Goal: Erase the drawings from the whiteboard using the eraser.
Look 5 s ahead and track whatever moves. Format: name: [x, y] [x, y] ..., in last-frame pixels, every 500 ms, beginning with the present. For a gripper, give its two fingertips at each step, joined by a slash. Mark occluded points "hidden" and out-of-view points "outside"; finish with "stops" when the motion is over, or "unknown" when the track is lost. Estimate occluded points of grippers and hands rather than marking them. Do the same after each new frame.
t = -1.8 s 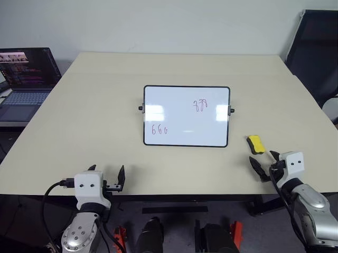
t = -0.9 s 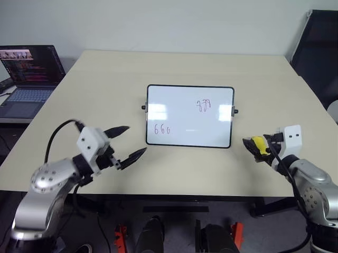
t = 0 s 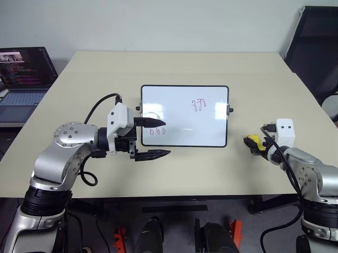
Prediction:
yellow and black eraser: [255, 144] [255, 143] [253, 140] [214, 114] [198, 103] [197, 99] [199, 104] [202, 109] [202, 113] [201, 105] [199, 108]
left gripper: [166, 124]/[171, 151] [161, 126]/[167, 151] [155, 129]/[163, 153] [154, 123]/[164, 146] [153, 120]/[163, 143] [151, 120]/[161, 143] [150, 120]/[160, 143] [150, 121]/[160, 144] [149, 122]/[159, 145] [147, 124]/[157, 147] [146, 125]/[156, 148]
right gripper: [243, 138]/[264, 137] [244, 138]/[260, 136] [242, 137]/[256, 133] [203, 113]/[217, 107] [190, 105]/[201, 97] [191, 102]/[201, 94] [194, 109]/[201, 98] [198, 114]/[204, 103] [198, 117]/[204, 106] [197, 110]/[204, 100] [194, 112]/[201, 101]

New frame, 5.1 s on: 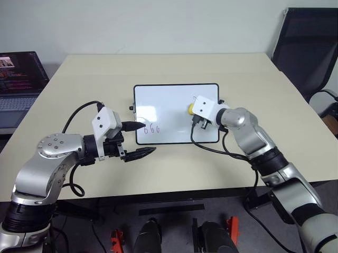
yellow and black eraser: [198, 111] [199, 108] [200, 119] [167, 137] [152, 126] [152, 129] [153, 131] [157, 131] [162, 128] [192, 127] [257, 132]
left gripper: [146, 125]/[156, 148] [146, 126]/[156, 149] [118, 137]/[133, 155] [96, 149]/[114, 163] [101, 142]/[119, 157] [104, 141]/[122, 157] [107, 140]/[125, 156] [108, 138]/[125, 155] [113, 136]/[129, 153] [143, 127]/[156, 149] [186, 121]/[191, 148]
right gripper: [193, 115]/[200, 104] [195, 112]/[202, 101] [192, 121]/[203, 112] [162, 141]/[169, 130] [151, 131]/[151, 119] [151, 134]/[150, 122] [152, 137]/[149, 125] [156, 137]/[153, 125] [160, 134]/[158, 122] [187, 130]/[193, 120] [247, 129]/[260, 124]

